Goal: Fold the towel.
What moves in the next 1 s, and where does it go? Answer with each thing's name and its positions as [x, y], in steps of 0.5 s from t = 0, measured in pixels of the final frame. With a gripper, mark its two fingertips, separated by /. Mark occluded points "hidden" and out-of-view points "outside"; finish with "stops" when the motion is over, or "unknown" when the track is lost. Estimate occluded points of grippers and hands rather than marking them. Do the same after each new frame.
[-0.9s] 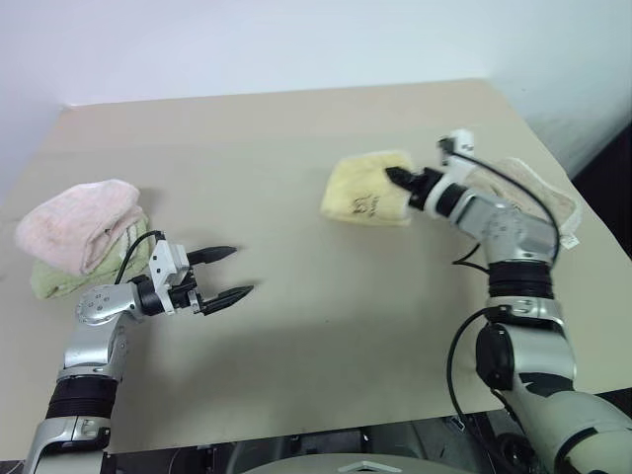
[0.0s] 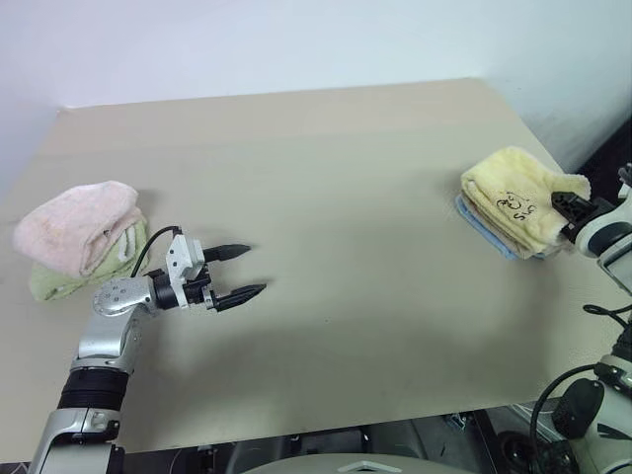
right gripper: [552, 195]/[553, 202] [558, 178]/[560, 198] [588, 138]/[580, 178]

